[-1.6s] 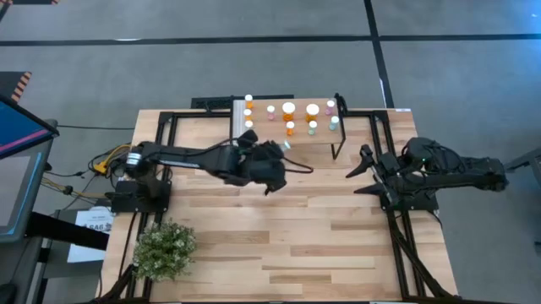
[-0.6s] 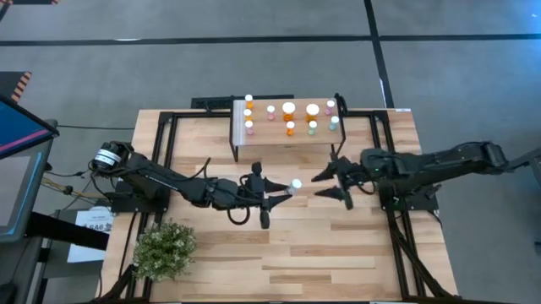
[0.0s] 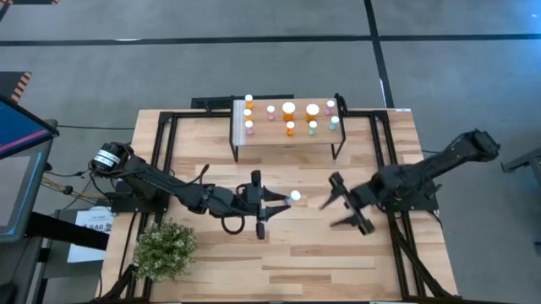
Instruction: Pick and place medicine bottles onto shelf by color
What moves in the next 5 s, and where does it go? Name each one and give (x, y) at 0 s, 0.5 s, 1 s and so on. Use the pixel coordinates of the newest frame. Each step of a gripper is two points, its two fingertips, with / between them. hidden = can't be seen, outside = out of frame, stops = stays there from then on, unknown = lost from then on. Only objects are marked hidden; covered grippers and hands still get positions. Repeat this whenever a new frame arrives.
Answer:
gray medicine bottle with white cap: (292, 198) (294, 192) (295, 186) (300, 192) (302, 191) (301, 194) (301, 195) (301, 194) (298, 193) (295, 185) (295, 185)
robot's left gripper: (289, 198)/(290, 204) (291, 191)/(292, 197) (292, 187)/(293, 192) (296, 193)/(297, 198) (299, 195)/(300, 200) (299, 195)/(300, 201) (299, 197)/(299, 203) (298, 197)/(299, 205) (287, 192)/(289, 203) (280, 180)/(285, 191) (285, 168)/(294, 185)
robot's right gripper: (329, 224)/(319, 207) (306, 209)/(303, 193) (297, 194)/(295, 179) (299, 198)/(297, 182) (303, 204)/(299, 190) (300, 201)/(298, 192) (298, 201)/(296, 193) (298, 201)/(296, 195) (296, 202)/(295, 195) (292, 191)/(292, 185) (292, 189)/(292, 183)

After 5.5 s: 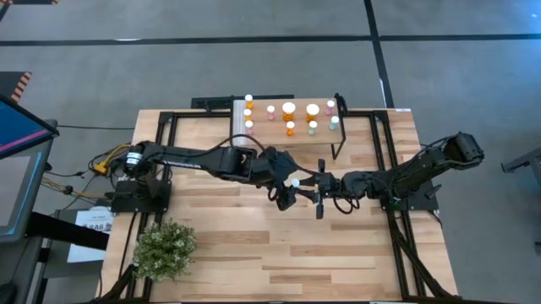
gray medicine bottle with white cap: (295, 186) (294, 186) (293, 187) (293, 187) (293, 186) (292, 178) (285, 134) (276, 125) (273, 128) stops
robot's left gripper: (291, 171)/(298, 188) (290, 172)/(298, 189) (290, 175)/(297, 190) (292, 180)/(296, 189) (293, 181)/(295, 188) (291, 175)/(293, 181) (280, 135)/(284, 140) (269, 117)/(274, 121) (268, 125)/(273, 128) stops

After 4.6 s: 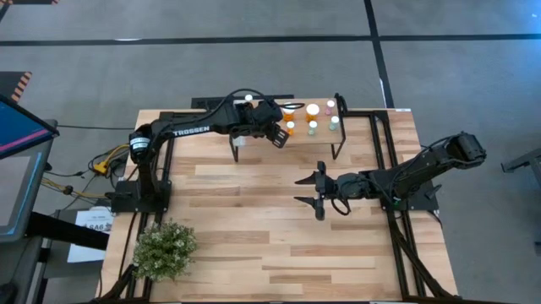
robot's left gripper: (270, 125)/(276, 129) (269, 124)/(277, 129) (267, 118)/(276, 125) (281, 149)/(285, 159) (257, 150)/(260, 158) (244, 154)/(246, 157) (228, 172)/(228, 172) (212, 171)/(212, 171) (214, 180)/(214, 180) (214, 192)/(214, 192) (215, 197)/(215, 197)
robot's right gripper: (293, 198)/(294, 183) (294, 198)/(295, 183) (295, 199)/(296, 184) (307, 198)/(306, 182) (333, 179)/(332, 162) (340, 180)/(339, 165) (338, 170)/(339, 156) (348, 168)/(349, 155) (341, 162)/(341, 158) (338, 164)/(338, 163) (338, 164)/(338, 163)

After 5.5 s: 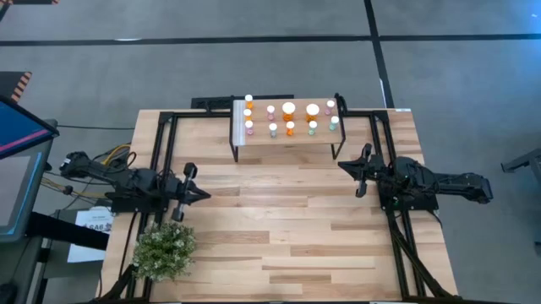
robot's left gripper: (211, 197)/(211, 197) (207, 198)/(207, 198) (207, 200)/(207, 200) (202, 206)/(202, 206) (207, 200)/(207, 200) stops

